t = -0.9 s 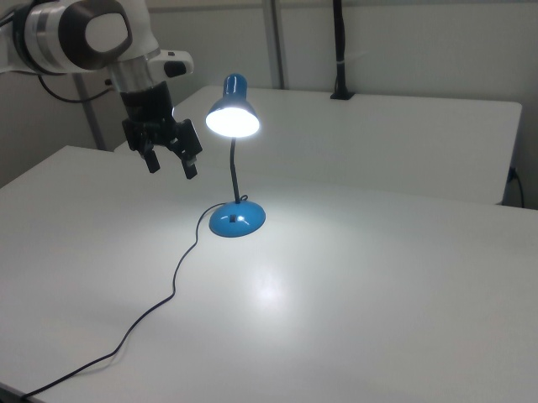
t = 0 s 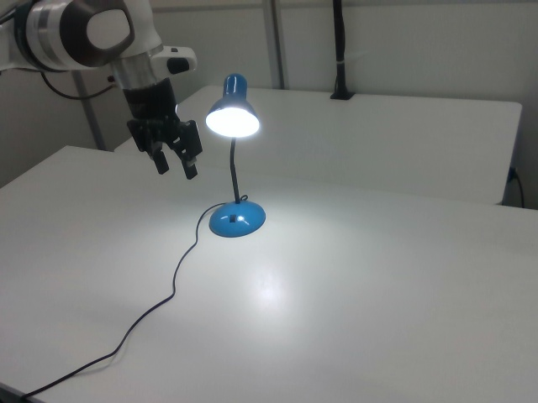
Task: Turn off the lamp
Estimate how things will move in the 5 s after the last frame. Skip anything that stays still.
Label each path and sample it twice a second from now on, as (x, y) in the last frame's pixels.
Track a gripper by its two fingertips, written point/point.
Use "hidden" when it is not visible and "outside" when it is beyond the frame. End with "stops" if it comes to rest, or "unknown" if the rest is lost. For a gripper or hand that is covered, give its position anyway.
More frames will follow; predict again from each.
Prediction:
gripper: (193, 175)/(166, 171) (179, 178)/(179, 178) (200, 181)/(200, 181) (218, 203)/(218, 203) (225, 215)/(225, 215) (229, 220)/(229, 220) (232, 219)/(232, 219) (235, 218)/(234, 218) (234, 221)/(234, 221) (226, 245)/(225, 245) (197, 220)/(196, 220)

